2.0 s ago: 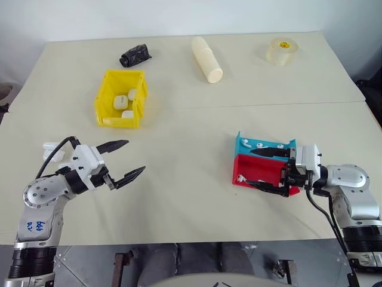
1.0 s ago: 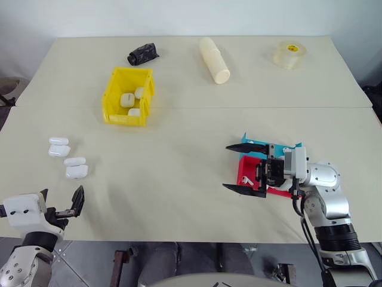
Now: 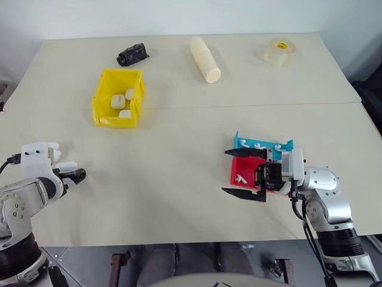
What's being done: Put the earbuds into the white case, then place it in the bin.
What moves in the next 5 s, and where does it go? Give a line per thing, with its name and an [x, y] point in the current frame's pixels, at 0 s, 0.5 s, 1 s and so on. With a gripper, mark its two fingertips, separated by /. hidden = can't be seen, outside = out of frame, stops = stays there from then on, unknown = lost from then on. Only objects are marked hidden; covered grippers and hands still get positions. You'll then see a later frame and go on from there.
white earbud charging case: [68, 172] [73, 170] [93, 155] [169, 153] [208, 158] [214, 167] [219, 176] [221, 179] [221, 178] [210, 171] [202, 170]
white earbud: hidden hidden hidden [286, 187] [285, 186] [286, 187] [287, 187] [288, 188] [288, 188] [258, 170] [235, 142]
left gripper: [53, 170]/[84, 172] [60, 173]/[89, 172] [84, 157]/[109, 161] [165, 145]/[178, 167] [204, 145]/[217, 175] [210, 153]/[222, 185] [217, 160]/[228, 195] [219, 162]/[230, 198] [218, 161]/[229, 197] [206, 157]/[220, 189] [199, 157]/[210, 188]
right gripper: [224, 152]/[221, 189] [221, 151]/[217, 187] [222, 151]/[218, 186] [262, 158]/[249, 191] [310, 176]/[297, 207] [302, 178]/[293, 202] [293, 180]/[289, 196] [288, 183]/[287, 193] [286, 184]/[285, 191] [255, 164]/[252, 173] [233, 136]/[229, 146]

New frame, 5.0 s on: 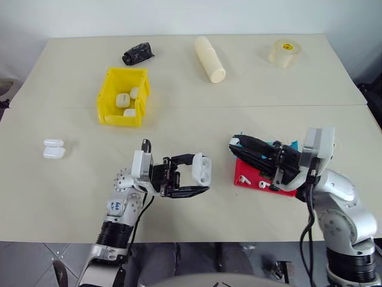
white earbud charging case: [202, 170] [204, 165] [205, 161] [205, 159] [198, 161] [191, 162] [200, 162] [208, 164] [210, 163] stops
white earbud: [235, 142] [227, 144] [218, 146] [211, 148] [202, 152] [193, 155] [202, 155] [211, 157] [213, 156] stops
left gripper: [199, 157]/[210, 188] [200, 154]/[212, 184] [202, 151]/[214, 179] [201, 150]/[214, 177] [194, 151]/[207, 177] [186, 153]/[200, 178] [196, 151]/[209, 178] [204, 153]/[218, 181] [206, 152]/[220, 179] stops
right gripper: [233, 136]/[229, 146] [226, 138]/[221, 147] [218, 139]/[213, 149] [221, 142]/[215, 153] [260, 150]/[249, 168] [299, 159]/[283, 184] [285, 122]/[270, 149] [288, 133]/[279, 157] [286, 139]/[282, 155] [285, 143]/[283, 152] [284, 144]/[282, 151]

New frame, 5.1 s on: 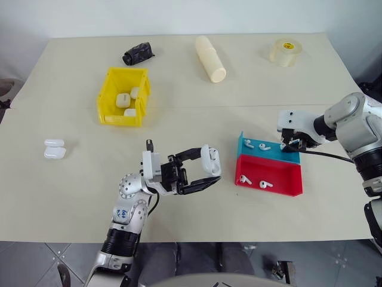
white earbud charging case: [211, 161] [210, 162] [209, 156] [209, 143] [212, 138] [213, 140] [211, 152] [209, 166] [201, 163] [116, 134] [111, 120]
white earbud: [213, 154] [213, 154] [211, 149] [212, 137] [215, 132] [216, 134] [214, 138] hidden hidden hidden hidden
white earbud: [285, 147] [283, 145] [267, 140] [238, 133] [226, 135] [221, 143] [215, 150] hidden hidden hidden hidden
left gripper: [207, 150]/[221, 177] [206, 150]/[220, 178] [204, 145]/[218, 173] [204, 134]/[218, 159] [208, 130]/[222, 154] [209, 132]/[223, 156] [209, 142]/[218, 167] [210, 154]/[214, 179] [200, 150]/[205, 176] [107, 132]/[128, 137] [103, 119]/[125, 126]
right gripper: [284, 143]/[282, 151] [281, 142]/[280, 149] [265, 136]/[263, 144] [238, 127]/[234, 136] [227, 128]/[222, 139] [223, 138]/[216, 154] [217, 147]/[212, 160] [205, 160]/[204, 164] [230, 160]/[230, 166] [238, 141]/[226, 173] [239, 141]/[228, 174]

